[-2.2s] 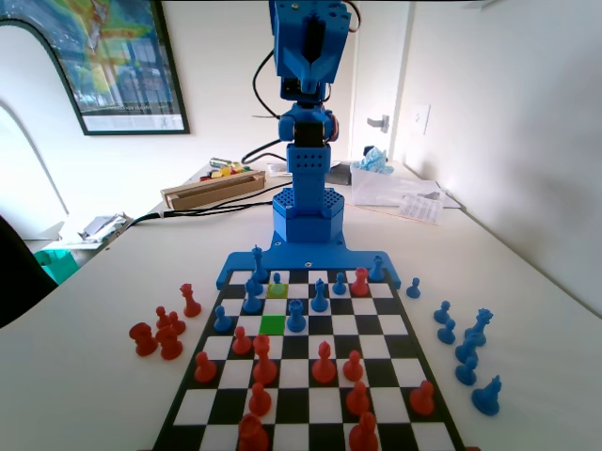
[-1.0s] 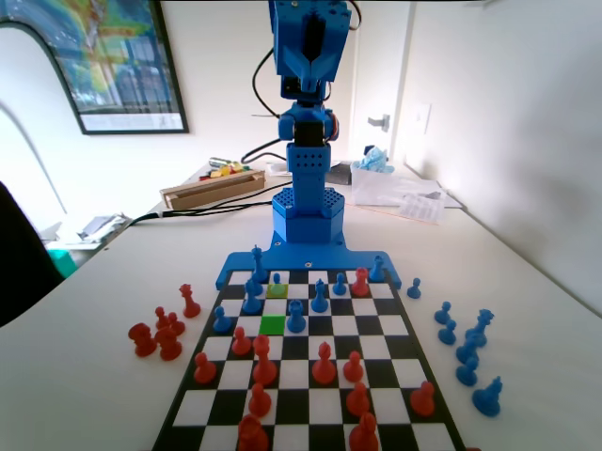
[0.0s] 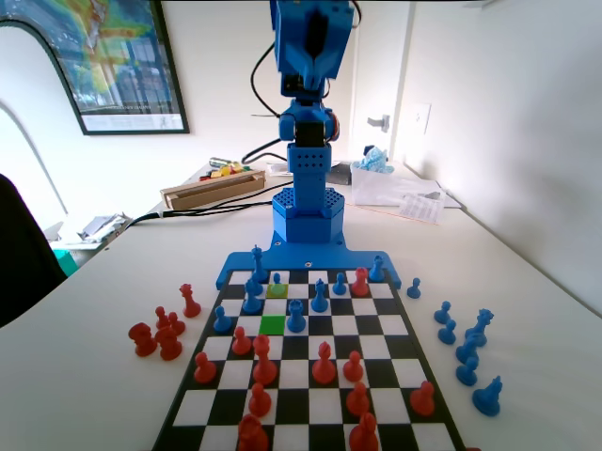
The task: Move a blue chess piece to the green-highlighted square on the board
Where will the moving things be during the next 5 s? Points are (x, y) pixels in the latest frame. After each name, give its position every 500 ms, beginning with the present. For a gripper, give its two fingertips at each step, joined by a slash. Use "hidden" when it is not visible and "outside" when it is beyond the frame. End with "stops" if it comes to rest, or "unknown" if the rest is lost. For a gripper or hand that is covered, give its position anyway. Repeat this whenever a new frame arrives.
gripper: (306, 106)/(306, 106) (308, 104)/(308, 104) (266, 162)/(266, 162) (253, 207)/(253, 207) (253, 259)/(260, 257) (270, 275)/(282, 271) (270, 290)/(282, 285) (274, 294)/(286, 290) (276, 295)/(287, 291) (273, 301)/(284, 296) (274, 305)/(284, 300)

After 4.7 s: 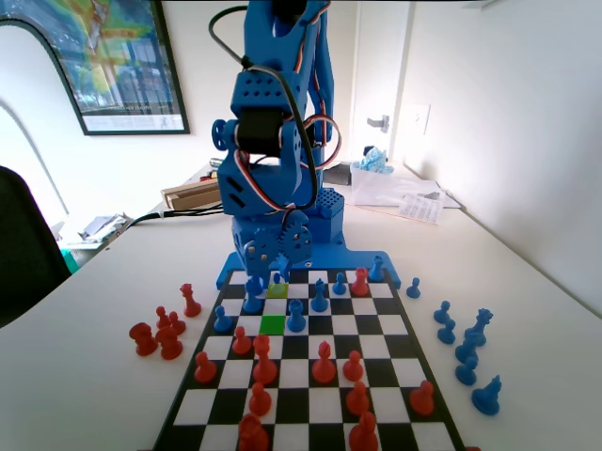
blue chess pawn: (277, 285) (277, 285) (277, 285) (277, 285) (277, 283) (270, 280) (265, 301) (265, 312) (268, 314) (271, 317) (272, 318)
gripper: (272, 304)/(283, 300) (275, 305)/(285, 301) (278, 305)/(287, 301) (278, 301)/(286, 298) (276, 298)/(277, 298) (267, 301)/(269, 300) (261, 322)/(263, 321) (264, 333)/(265, 332) (267, 334)/(269, 334) (269, 335)/(270, 335) (267, 336)/(276, 334)

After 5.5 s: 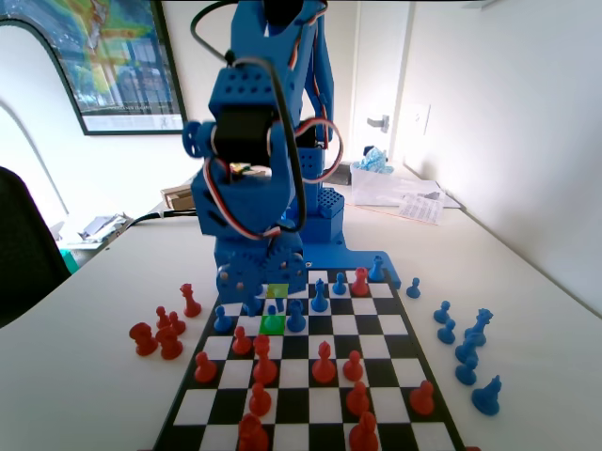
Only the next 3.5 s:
gripper: (263, 332)/(279, 329) (259, 310)/(275, 306) (281, 224)/(284, 224) (302, 97)/(304, 97) (305, 91)/(305, 91) (306, 107)/(306, 107) (301, 115)/(301, 115) (301, 115)/(301, 115)

